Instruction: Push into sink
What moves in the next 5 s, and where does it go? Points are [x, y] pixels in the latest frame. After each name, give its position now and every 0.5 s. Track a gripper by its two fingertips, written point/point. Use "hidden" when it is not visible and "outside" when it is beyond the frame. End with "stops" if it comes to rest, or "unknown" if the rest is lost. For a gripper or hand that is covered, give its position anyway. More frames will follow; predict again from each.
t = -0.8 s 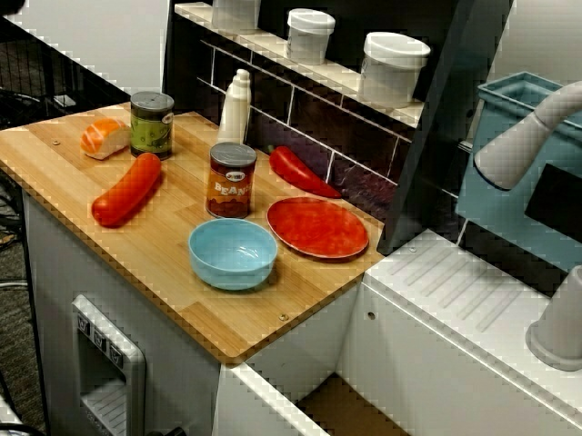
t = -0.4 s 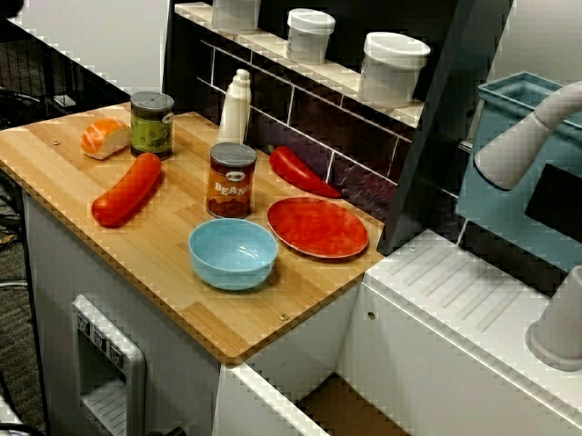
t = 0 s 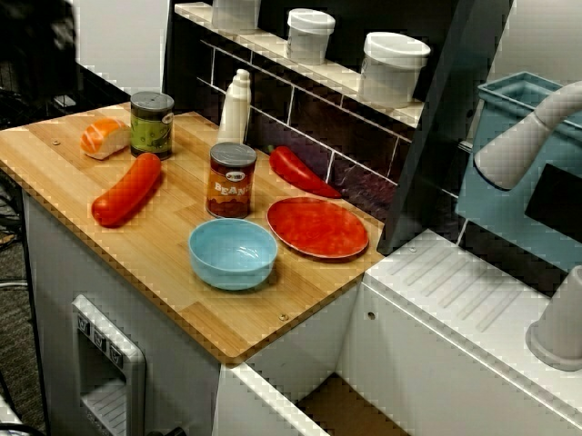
black robot gripper: [2, 76]/[38, 102] [51, 92]/[92, 121] [101, 107]/[146, 141] [117, 117]/[163, 150] [123, 141]/[174, 170] [125, 163]/[172, 193] [126, 166]/[172, 196] [128, 170]/[173, 200] [134, 179]/[177, 208] [136, 182]/[178, 213] [138, 186]/[179, 217]

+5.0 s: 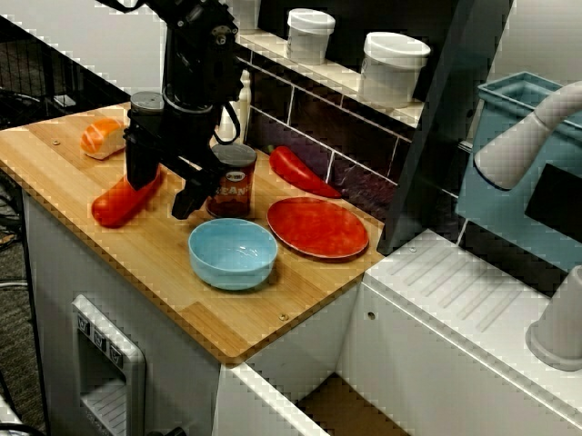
light blue bowl: [233, 253] [256, 275] [284, 316] [313, 362] [343, 408] stops
black robot gripper: [138, 186]/[179, 217] [166, 221]/[210, 250] [173, 234]/[219, 264] [175, 241]/[222, 274] [176, 249]/[225, 283] stops

